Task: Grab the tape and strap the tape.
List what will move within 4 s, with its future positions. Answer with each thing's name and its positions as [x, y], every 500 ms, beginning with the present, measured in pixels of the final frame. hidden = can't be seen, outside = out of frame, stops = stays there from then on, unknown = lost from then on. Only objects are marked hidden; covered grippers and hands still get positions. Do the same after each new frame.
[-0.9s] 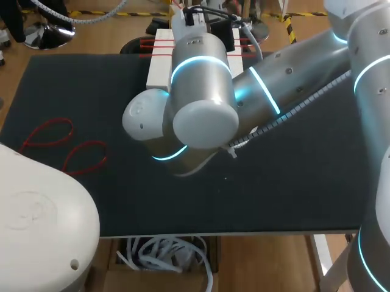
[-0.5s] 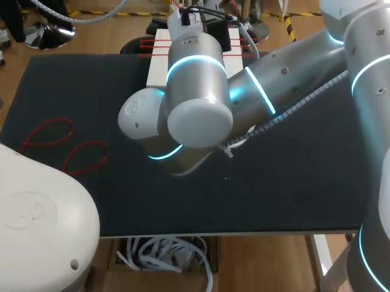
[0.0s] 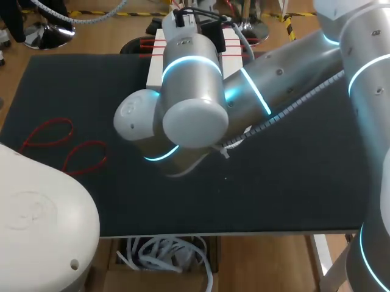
red strip: [199, 16] [192, 15] [187, 15] [183, 15] [185, 15] [190, 15] [195, 15] [190, 18] hidden
robot's left gripper: outside outside outside outside outside outside outside outside [110, 38]

